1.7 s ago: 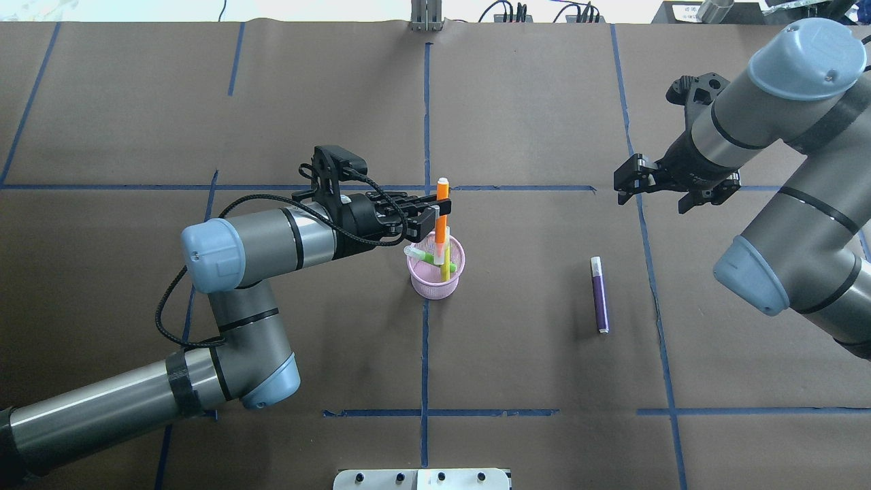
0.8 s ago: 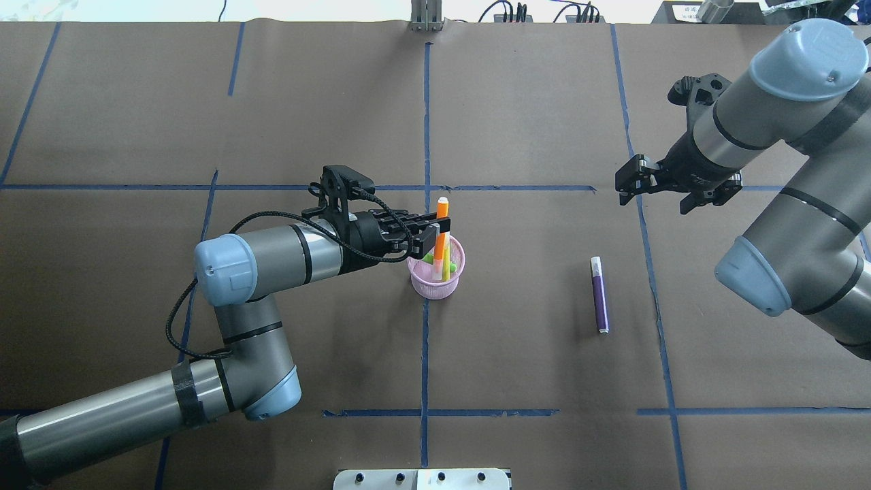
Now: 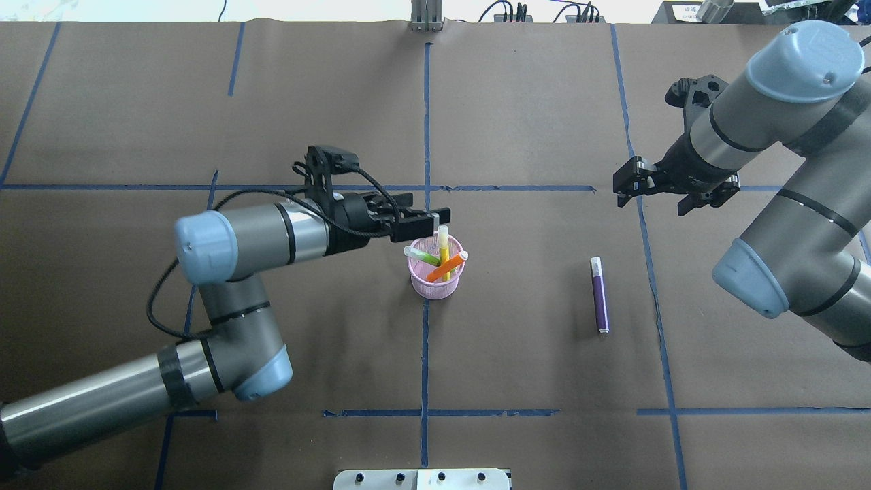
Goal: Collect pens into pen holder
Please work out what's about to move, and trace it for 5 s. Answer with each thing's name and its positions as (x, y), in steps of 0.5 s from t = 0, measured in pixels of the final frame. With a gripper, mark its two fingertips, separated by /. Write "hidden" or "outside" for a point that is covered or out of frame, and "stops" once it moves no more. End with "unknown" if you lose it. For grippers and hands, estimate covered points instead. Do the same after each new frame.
robot's left gripper: (414, 200)/(448, 215) (363, 159)/(398, 167) (286, 135)/(325, 136) (245, 131)/(283, 132) (230, 126)/(267, 127) (227, 128)/(264, 129) stops
robot's right gripper: (621, 203)/(677, 210) (603, 222)/(658, 231) (582, 247)/(635, 251) (574, 257)/(624, 259) (577, 262)/(626, 264) (576, 268)/(622, 270) (579, 272)/(617, 273) (583, 273)/(616, 274) (589, 274)/(610, 275) (591, 276)/(600, 276) (575, 246)/(584, 247)

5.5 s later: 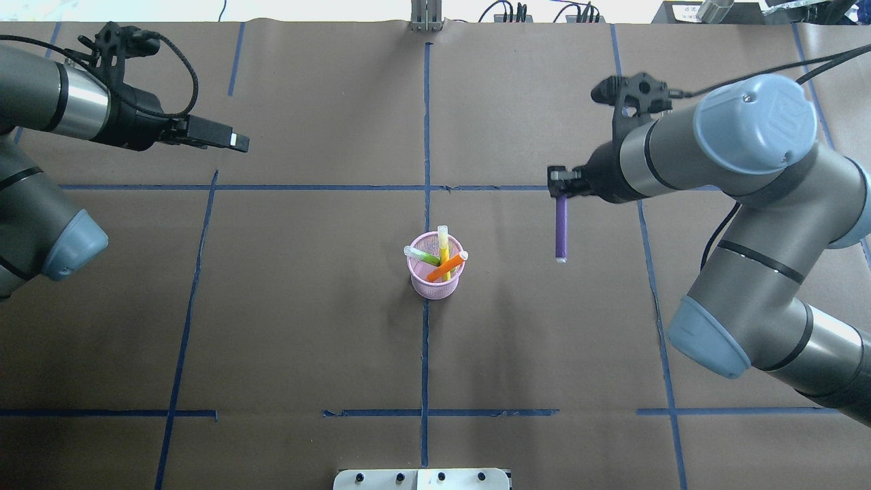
purple highlighter: (561, 219) (519, 222) (476, 224) (448, 226) (436, 227) (434, 235) (432, 241) (431, 247) (428, 247) (424, 245) hidden
robot's left gripper: (203, 147)/(240, 150) (160, 154)/(200, 160) (82, 127)/(126, 138) (36, 124)/(82, 139) (29, 129)/(75, 144) stops
robot's right gripper: (540, 159)/(550, 159) (504, 126)/(515, 126) (464, 180)/(475, 179) (438, 212)/(449, 210) (430, 209)/(441, 207) (428, 217)/(438, 214) (427, 228)/(438, 225) (426, 233)/(437, 230) (427, 229)/(437, 226) (416, 221)/(427, 218) (402, 225)/(438, 215)

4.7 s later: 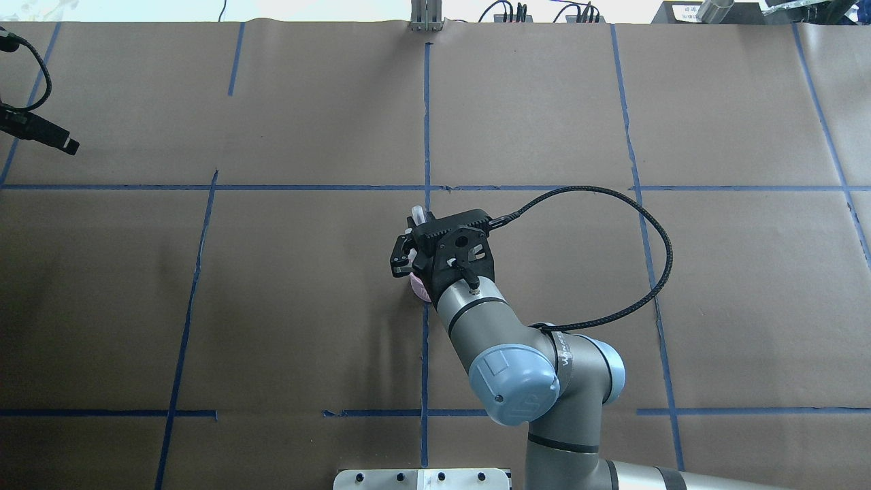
robot's left gripper: (27, 134)/(73, 149) (28, 134)/(74, 148) (24, 133)/(71, 147) outside/(37, 140) outside outside outside stops
robot's right gripper: (412, 221)/(430, 217) (392, 228)/(443, 213) (411, 196)/(467, 180) (533, 159)/(587, 150) (701, 148)/(761, 138) (849, 167)/outside outside outside outside stops

